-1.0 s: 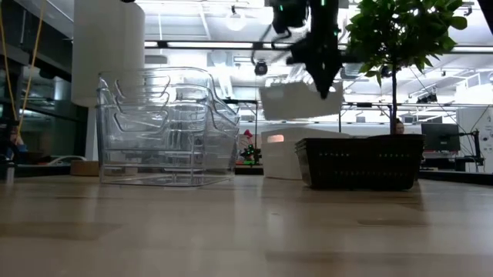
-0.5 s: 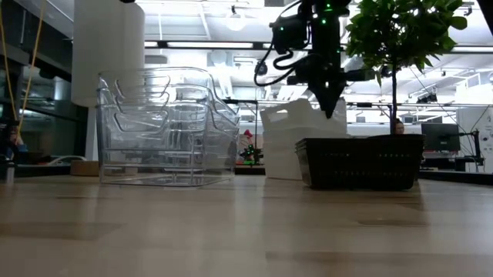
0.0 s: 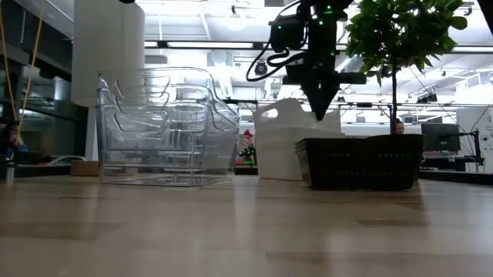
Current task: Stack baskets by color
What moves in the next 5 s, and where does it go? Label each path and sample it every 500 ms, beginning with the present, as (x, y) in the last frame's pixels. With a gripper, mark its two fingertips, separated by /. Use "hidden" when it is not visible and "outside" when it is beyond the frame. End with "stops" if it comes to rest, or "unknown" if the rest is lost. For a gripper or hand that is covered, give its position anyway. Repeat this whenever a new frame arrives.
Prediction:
white plastic basket: (297, 123) (300, 137) (298, 138) stops
robot's left gripper: outside outside outside outside outside outside outside (131, 7)/(131, 7) (125, 54)/(125, 54) stops
robot's right gripper: (319, 120)/(318, 120) (320, 110)/(307, 107) (320, 111)/(319, 111) (294, 133)/(294, 133) (274, 97)/(274, 97) outside outside outside outside outside outside

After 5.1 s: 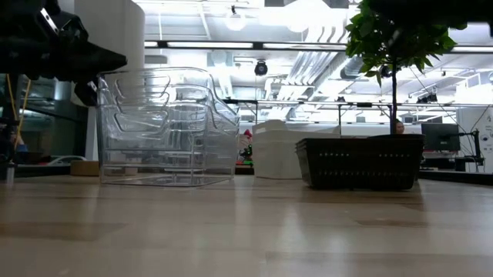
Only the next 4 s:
robot's right gripper: (365, 1)/(365, 1) (388, 41)/(388, 41) (388, 73)/(388, 73) stops

